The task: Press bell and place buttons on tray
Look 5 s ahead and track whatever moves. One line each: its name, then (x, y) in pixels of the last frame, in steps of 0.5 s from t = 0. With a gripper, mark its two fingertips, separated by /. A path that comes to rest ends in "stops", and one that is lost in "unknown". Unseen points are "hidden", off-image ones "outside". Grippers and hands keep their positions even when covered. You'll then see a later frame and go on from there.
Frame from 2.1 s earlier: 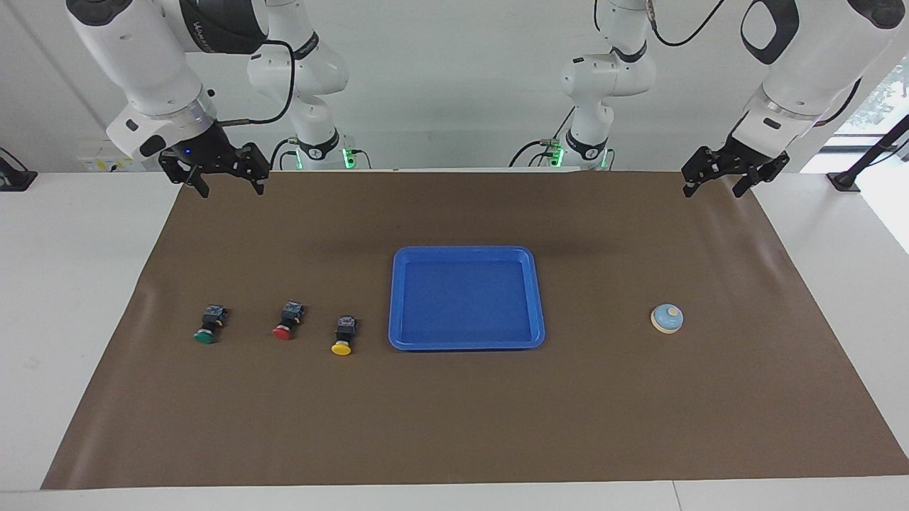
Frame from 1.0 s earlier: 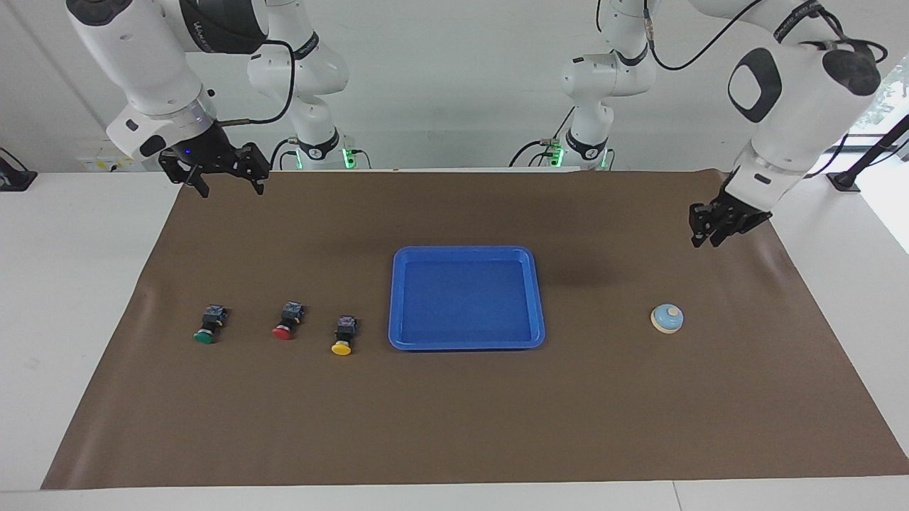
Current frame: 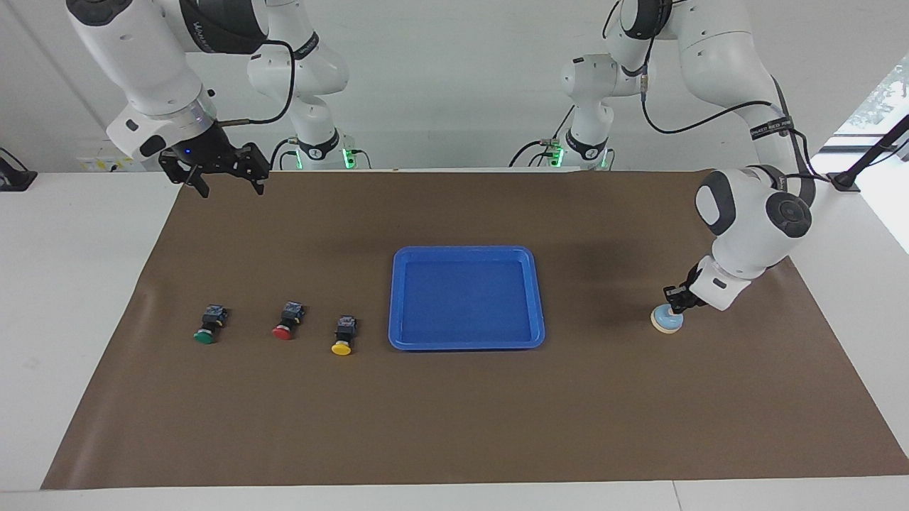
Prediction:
robot's left gripper: (677, 306)/(678, 306) (678, 310)/(678, 310) (694, 294)/(698, 294) (700, 232)/(740, 229) (698, 200)/(742, 198) stops
robot's right gripper: (208, 192)/(259, 190) (208, 192)/(259, 190) (208, 192)/(259, 190) (208, 192)/(259, 190) (208, 192)/(259, 190) (209, 190)/(260, 188) (209, 188)/(260, 185) (236, 208)/(285, 207) (284, 262)/(328, 261) (308, 308)/(350, 306) (329, 331)/(369, 329)

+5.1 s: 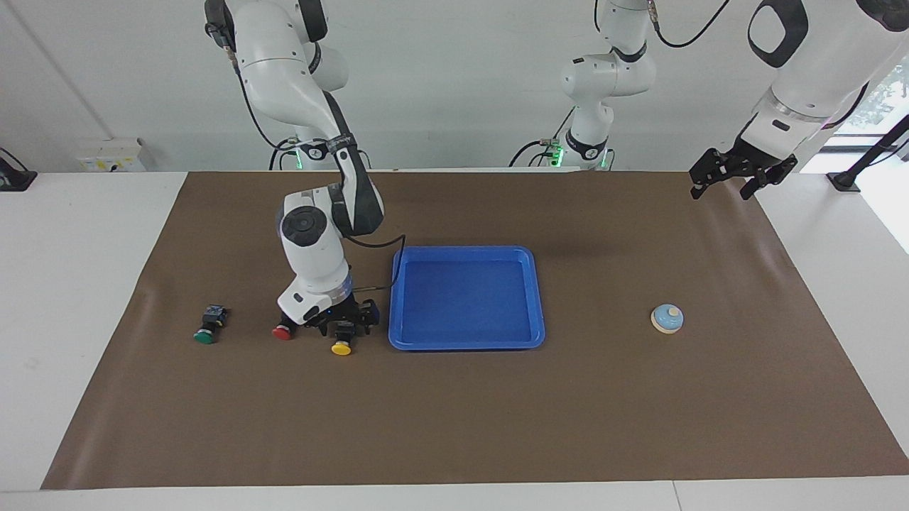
yellow push button: (344, 335) (344, 335) (347, 332) (364, 317) (420, 290) (430, 301) stops
robot's right gripper: (327, 333)/(366, 331) (329, 333)/(363, 332) (338, 332)/(355, 331) (359, 307)/(377, 306) (416, 284)/(433, 284) (422, 299)/(439, 300) (415, 296)/(440, 297) (368, 279)/(409, 286) (280, 289)/(322, 296) (264, 309)/(303, 313) (269, 321)/(308, 323)

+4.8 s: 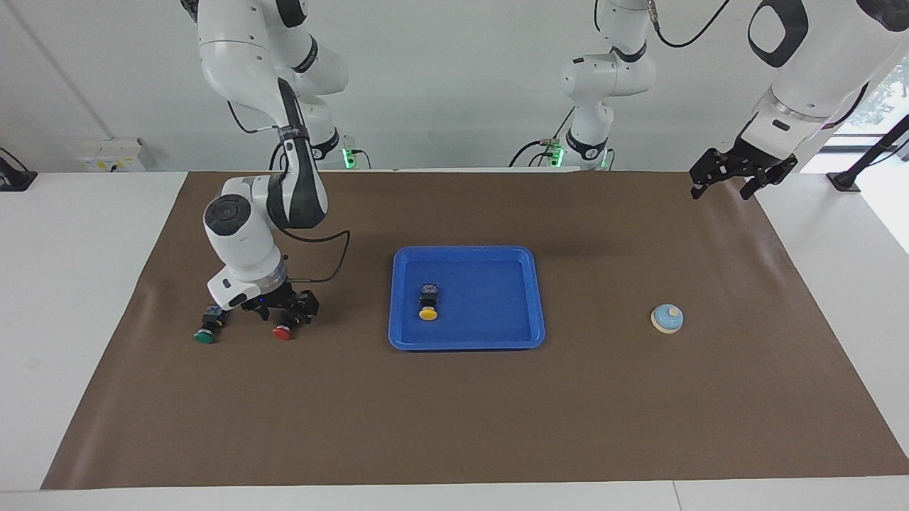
red push button: (288, 321) (292, 320) (295, 318) (324, 308) (373, 293) (470, 285) (470, 293) stops
robot's right gripper: (267, 317)/(307, 320) (275, 322)/(307, 324) (287, 323)/(303, 324) (320, 309)/(337, 310) (429, 279)/(447, 279) (463, 288)/(480, 288) (464, 300)/(479, 300) (432, 294)/(470, 297) (327, 287)/(371, 293) (202, 299)/(247, 299) (180, 317)/(223, 315)

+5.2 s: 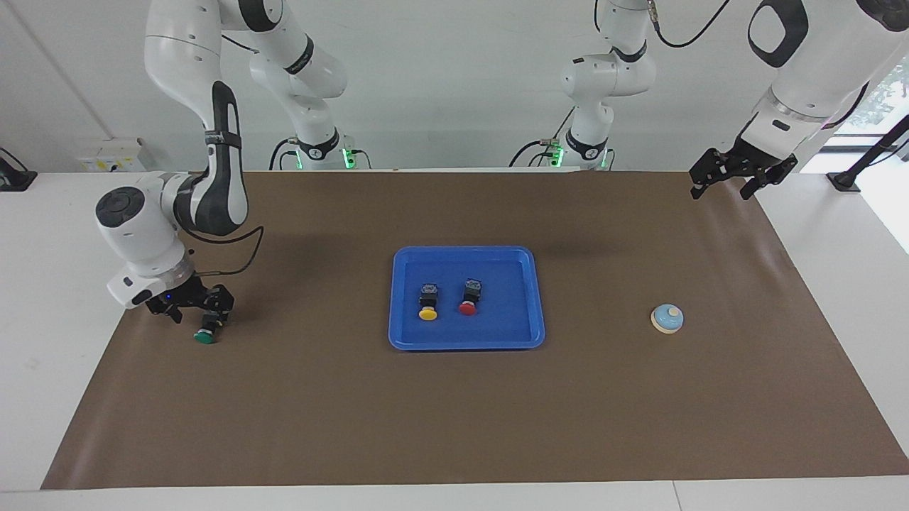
green push button: (210, 324) (210, 324) (210, 324) (235, 323) (326, 309) (437, 278) (479, 271) (495, 266) (502, 273) stops
robot's right gripper: (180, 319)/(223, 317) (190, 323)/(232, 320) (204, 325)/(225, 323) (222, 327)/(241, 324) (319, 308)/(339, 309) (435, 275)/(453, 275) (473, 271)/(490, 272) (490, 270)/(507, 270) (495, 275)/(511, 274) (494, 273)/(520, 270) (464, 271)/(503, 272)

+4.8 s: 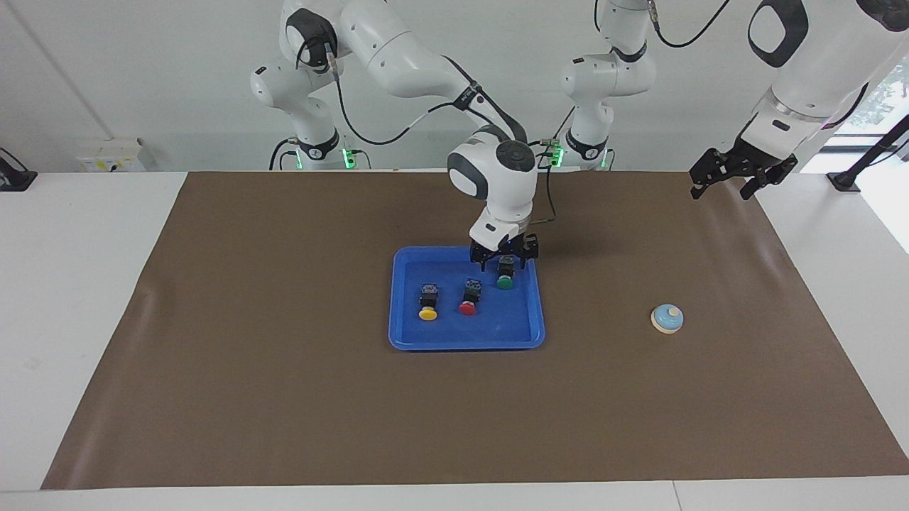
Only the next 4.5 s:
robot's left gripper: (700, 194)/(746, 193) (702, 213)/(739, 212) (695, 296)/(696, 296) (685, 307)/(685, 307) (681, 306)/(681, 306) (677, 306)/(677, 306) (674, 308)/(675, 307) (688, 283)/(703, 282) (691, 219)/(735, 217) (700, 186)/(746, 185)
robot's right gripper: (484, 269)/(521, 267) (402, 275)/(445, 280) (307, 269)/(355, 268) (251, 240)/(301, 236) (210, 177)/(262, 175) (209, 191)/(261, 188) stops

